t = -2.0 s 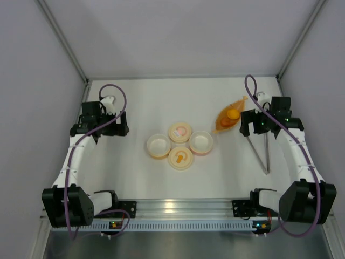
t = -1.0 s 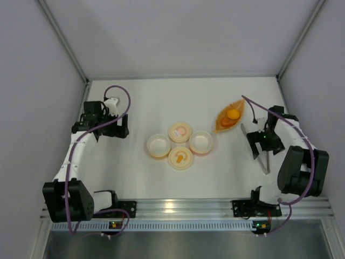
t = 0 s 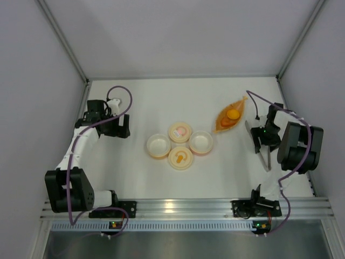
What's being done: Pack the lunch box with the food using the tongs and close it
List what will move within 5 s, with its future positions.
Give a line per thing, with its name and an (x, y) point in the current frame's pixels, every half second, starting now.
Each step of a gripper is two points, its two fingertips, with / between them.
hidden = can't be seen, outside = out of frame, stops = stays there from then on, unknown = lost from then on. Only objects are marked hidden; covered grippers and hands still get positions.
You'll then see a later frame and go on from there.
metal tongs: (262, 144) (264, 124) (263, 122) (265, 123) (264, 124) (264, 124) (266, 124) (268, 125) (267, 127) (274, 117) (271, 114)
robot's right gripper: (257, 152)/(270, 151) (258, 131)/(271, 131) (257, 128)/(270, 127) (260, 128)/(269, 128) (258, 129)/(271, 129) (258, 129)/(272, 128) (260, 128)/(273, 128) (262, 131)/(267, 131) (263, 132)/(268, 132) (273, 121)/(279, 121) (268, 117)/(273, 117)

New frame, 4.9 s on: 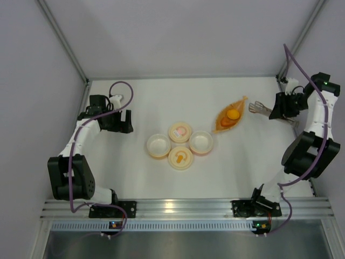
metal tongs: (273, 114) (259, 113) (256, 113) (257, 109) (259, 106) (258, 106) (256, 112) (259, 112) (262, 109) (241, 103) (202, 115)
round orange food piece: (233, 114) (233, 114) (233, 114) (233, 114) (233, 114) (233, 114) (233, 114) (232, 112) (234, 106) (211, 102) (172, 123)
robot's left gripper: (117, 128)/(133, 130) (117, 128)/(133, 130) (120, 128)/(135, 131) (121, 127)/(136, 130) (122, 127)/(136, 131) (123, 128)/(137, 131) (123, 128)/(137, 131) (123, 129)/(137, 132) (123, 129)/(137, 132) (120, 127)/(134, 128) (111, 128)/(124, 124)
robot's right gripper: (269, 118)/(274, 118) (255, 117)/(259, 115) (251, 117)/(256, 115) (254, 112)/(259, 110) (256, 110)/(259, 109) (255, 110)/(259, 109) (254, 116)/(257, 115) (255, 117)/(256, 116) (260, 112)/(261, 112) (240, 106)/(241, 106) (200, 118)/(200, 117)

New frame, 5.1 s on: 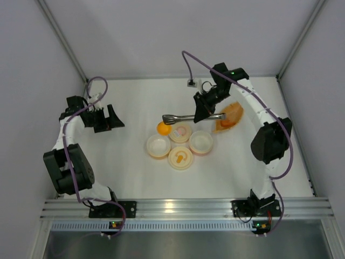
metal tongs: (194, 118) (184, 128) (185, 131) (194, 122) (203, 114) (213, 105) (251, 110) (255, 114) (258, 118) (255, 119) (253, 120)
round orange food piece: (164, 128) (158, 142) (160, 146) stops
robot's right gripper: (194, 122)/(195, 121) (185, 132)/(185, 131) (184, 136)/(185, 135) (182, 138)/(183, 136) (180, 136)/(182, 132) (210, 110)/(213, 108) (247, 113)/(251, 113) (256, 118)/(260, 117) (256, 122)/(260, 121) (252, 123)/(256, 122) (249, 124)/(253, 123)

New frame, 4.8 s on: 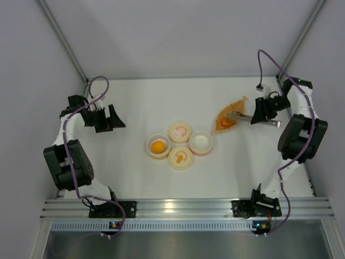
metal tongs: (254, 119) (252, 120) (251, 121) (250, 123) (251, 122) (255, 119) (252, 119) (249, 120) (247, 121) (245, 121) (246, 115)
red-brown chicken wing: (227, 122) (227, 122) (227, 122) (227, 122) (227, 122) (227, 122) (227, 122) (227, 122) (228, 121) (228, 120) (228, 115)
robot's right gripper: (251, 123)/(254, 123) (249, 124)/(252, 124) (247, 124)/(250, 124) (247, 125)/(250, 125) (246, 127)/(247, 127) (250, 122)/(255, 122) (249, 123)/(254, 121) (246, 125)/(251, 122) (243, 126)/(249, 123) (244, 126)/(246, 124) (245, 115)/(247, 114)

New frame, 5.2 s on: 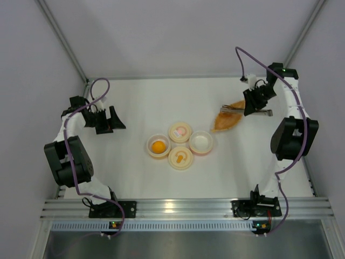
metal tongs: (246, 111) (252, 110) (240, 120) (228, 130) (226, 136) (225, 138) (225, 138) (228, 128) (241, 116) (271, 123) (273, 123)
red-brown chicken wing: (228, 111) (232, 108) (218, 121) (203, 134) (200, 141) stops
robot's right gripper: (245, 115)/(247, 114) (250, 114)/(252, 113) (238, 125)/(240, 124) (226, 134)/(227, 133) (225, 140)/(226, 138) (224, 143)/(226, 141) (225, 143)/(227, 141) (225, 134)/(228, 131) (240, 118)/(243, 116) (268, 127)/(272, 127) (270, 126)/(275, 126)

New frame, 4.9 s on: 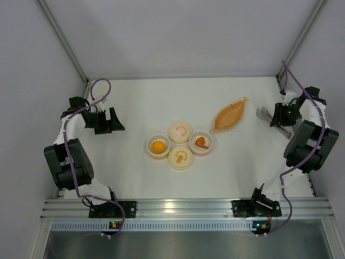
metal tongs: (273, 122) (271, 130) stops
robot's left gripper: (112, 131)/(124, 128) (112, 131)/(124, 129) (112, 131)/(124, 129) (111, 131)/(124, 129) (126, 126)/(139, 133) (154, 118)/(160, 125) (173, 136)/(173, 145) (181, 144)/(178, 153) (184, 147)/(180, 157) (184, 149)/(180, 158) (185, 151)/(184, 156)
robot's right gripper: (271, 126)/(275, 126) (267, 135)/(273, 135) (264, 136)/(274, 135) (263, 131)/(279, 129) (255, 110)/(270, 104) (241, 122)/(251, 117) (239, 134)/(245, 130) (240, 136)/(245, 132) (241, 137)/(246, 134) (242, 137)/(248, 134) (243, 137)/(249, 134)

